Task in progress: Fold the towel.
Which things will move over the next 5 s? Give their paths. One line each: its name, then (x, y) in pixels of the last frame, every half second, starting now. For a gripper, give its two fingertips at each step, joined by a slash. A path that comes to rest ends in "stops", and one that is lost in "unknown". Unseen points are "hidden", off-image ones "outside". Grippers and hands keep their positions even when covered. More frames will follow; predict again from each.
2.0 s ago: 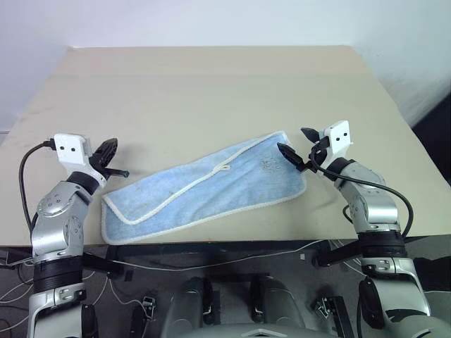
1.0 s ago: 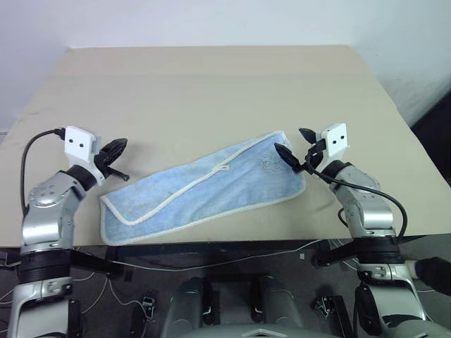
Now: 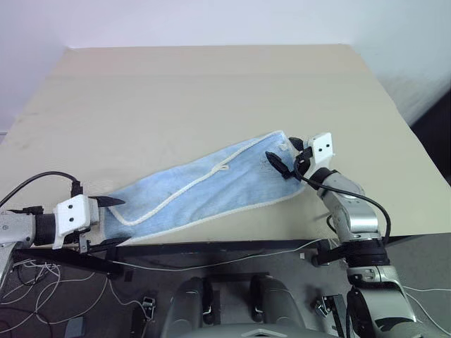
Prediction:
light blue towel: (209, 188) (209, 188) (209, 188) (209, 188) (209, 188) (209, 188) (208, 187) (206, 188) (203, 189) (201, 189) (196, 165)
left gripper: (125, 202)/(131, 237) (125, 206)/(129, 234) (125, 210)/(128, 231) (126, 213)/(128, 229) (131, 209)/(130, 223) (128, 206)/(129, 210) (125, 195)/(127, 198) (121, 205)/(123, 208) (119, 215)/(121, 218) (116, 219)/(117, 223) (100, 174)/(102, 178)
right gripper: (265, 151)/(289, 138) (264, 151)/(288, 138) (263, 151)/(286, 137) (262, 151)/(285, 138) (262, 151)/(285, 138) (263, 151)/(286, 136) (269, 150)/(288, 126) (270, 149)/(283, 123) (262, 141)/(275, 114) (258, 144)/(268, 117) (271, 117)/(277, 101)

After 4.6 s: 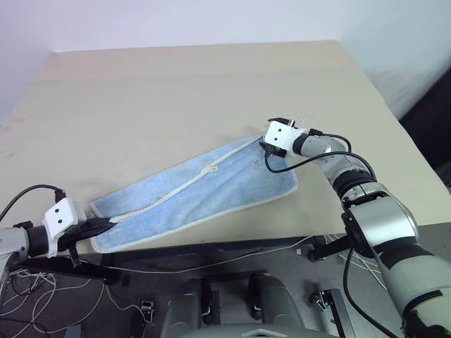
light blue towel: (200, 189) (195, 158) (189, 127) (188, 102) (199, 145) (204, 169) (201, 163) (202, 163) stops
left gripper: (115, 219)/(117, 223) (96, 163)/(98, 166) (77, 108)/(80, 110) (65, 85)/(69, 88) (85, 156)/(88, 159) (99, 181)/(102, 184) (110, 162)/(113, 165) (99, 157)/(116, 164) (93, 148)/(122, 160) (150, 150)/(171, 174) (184, 170)/(201, 195)
right gripper: (259, 142)/(268, 120) (274, 111)/(280, 97) (288, 79)/(291, 73) (307, 62)/(309, 58) (314, 120)/(315, 117) (307, 141)/(308, 138) (291, 134)/(292, 131) (291, 137)/(299, 124) (302, 134)/(320, 116) (297, 148)/(300, 152) (285, 153)/(290, 167)

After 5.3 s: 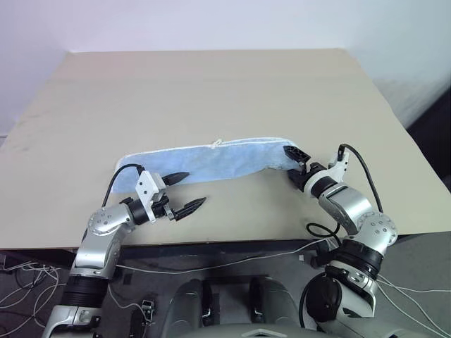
light blue towel: (204, 163) (206, 163) (226, 161) (229, 159) (220, 160) (218, 161) (218, 161) (220, 161) (220, 161) (209, 159) (193, 154)
left gripper: (190, 173)/(206, 198) (195, 180)/(212, 202) (195, 180)/(212, 203) (194, 181)/(212, 204) (193, 184)/(211, 205) (187, 185)/(200, 198) (180, 186)/(186, 190) (171, 182)/(172, 176) (163, 173)/(166, 163) (148, 169)/(150, 165) (133, 131)/(135, 129)
right gripper: (283, 146)/(288, 171) (290, 151)/(291, 158) (312, 142)/(313, 148) (290, 143)/(293, 145) (243, 169)/(247, 163) (232, 167)/(236, 161) (231, 158)/(233, 154) (233, 143)/(234, 141) (240, 142)/(242, 140) (246, 144)/(248, 142) (255, 140)/(257, 138)

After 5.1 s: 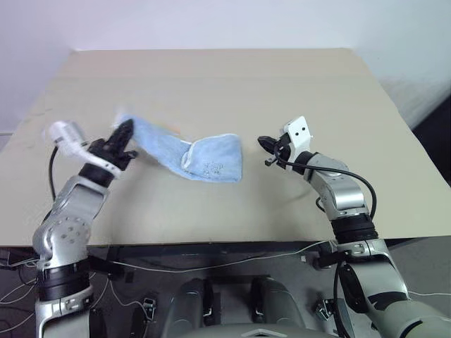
light blue towel: (189, 153) (209, 158) (209, 158) (208, 158) (208, 159) (208, 159) (207, 158) (201, 158) (195, 159) (251, 148) (307, 136)
left gripper: (130, 122)/(133, 120) (223, 159)/(226, 160) (208, 144)/(220, 149) (189, 141)/(200, 146) (189, 157)/(191, 158) (152, 152)/(154, 154) (147, 159)/(149, 161) (150, 162)/(152, 163) (154, 162)/(156, 163) (161, 163)/(163, 164) (169, 164)/(171, 165)
right gripper: (257, 139)/(259, 137) (266, 142)/(268, 139) (266, 141)/(268, 139) (252, 141)/(255, 139) (225, 155)/(227, 152) (238, 151)/(244, 146) (230, 156)/(235, 158) (219, 156)/(223, 160) (210, 156)/(213, 159) (265, 150)/(268, 152) (321, 144)/(322, 146)

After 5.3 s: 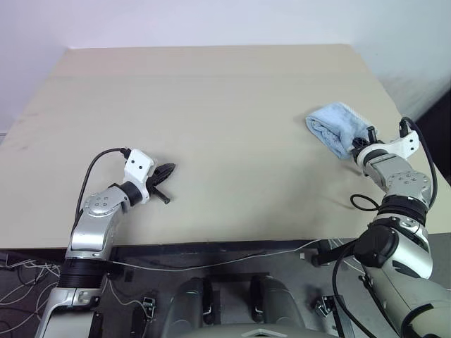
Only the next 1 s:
right gripper: (354, 140)/(355, 142) (349, 129)/(362, 126) (327, 124)/(350, 117)

